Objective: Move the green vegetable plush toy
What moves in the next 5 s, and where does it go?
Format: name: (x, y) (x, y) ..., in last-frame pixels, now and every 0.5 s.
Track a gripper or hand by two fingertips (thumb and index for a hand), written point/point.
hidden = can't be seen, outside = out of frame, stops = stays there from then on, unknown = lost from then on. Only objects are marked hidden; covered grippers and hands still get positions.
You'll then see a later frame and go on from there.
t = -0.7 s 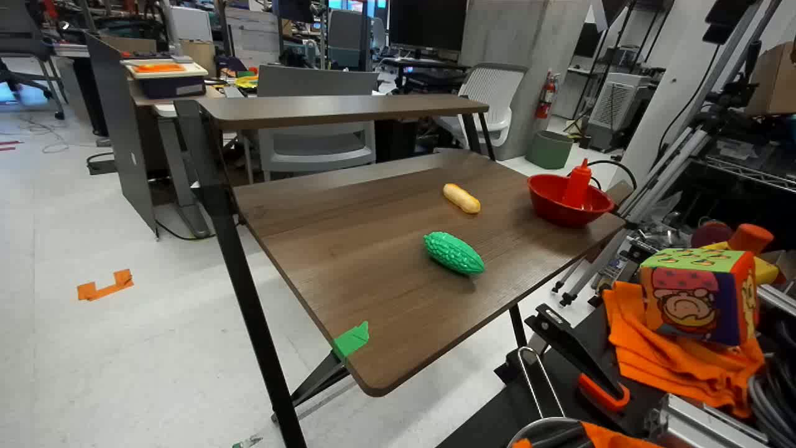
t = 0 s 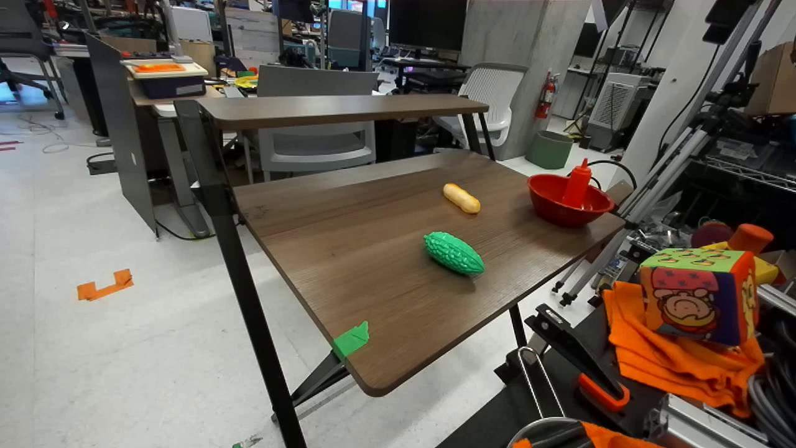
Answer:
green bumpy vegetable toy: (454, 253) (454, 253) (454, 253) (454, 253) (454, 253) (446, 243) (423, 213) (401, 183) (378, 178) (358, 202) (346, 208)
black robot gripper: outside outside (544, 179)/(553, 173) (505, 215)/(520, 203) (466, 250)/(486, 233) (433, 263)/(456, 243) (410, 230)/(434, 215) (387, 198)/(411, 186) (364, 190)/(390, 181) (339, 213)/(371, 204) (317, 220)/(362, 208)
operator's hand: outside outside outside outside outside outside outside outside (731, 218)/(713, 231) (739, 216)/(722, 232) (777, 195)/(760, 218)

